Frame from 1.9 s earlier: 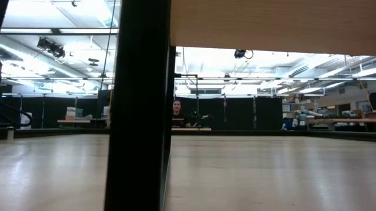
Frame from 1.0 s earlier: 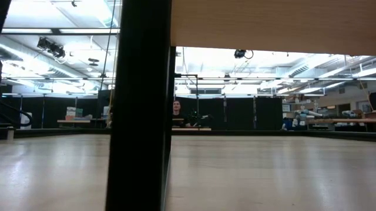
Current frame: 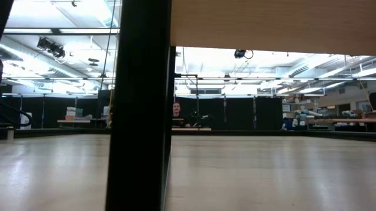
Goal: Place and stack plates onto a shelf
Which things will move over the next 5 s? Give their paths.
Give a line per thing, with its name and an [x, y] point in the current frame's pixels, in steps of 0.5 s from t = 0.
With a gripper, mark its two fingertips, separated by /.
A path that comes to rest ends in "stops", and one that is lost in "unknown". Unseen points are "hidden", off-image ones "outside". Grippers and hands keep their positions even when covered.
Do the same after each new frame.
left gripper: outside outside outside outside outside [83, 6]/[82, 10] [84, 17]/[84, 21] [95, 32]/[94, 36] [99, 46]/[98, 49] stops

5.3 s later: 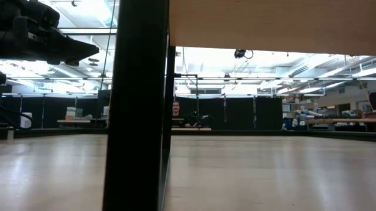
right gripper: outside outside outside outside outside [290, 35]/[291, 38] [291, 37]/[291, 40] [290, 48]/[290, 51] [288, 56]/[289, 59] stops

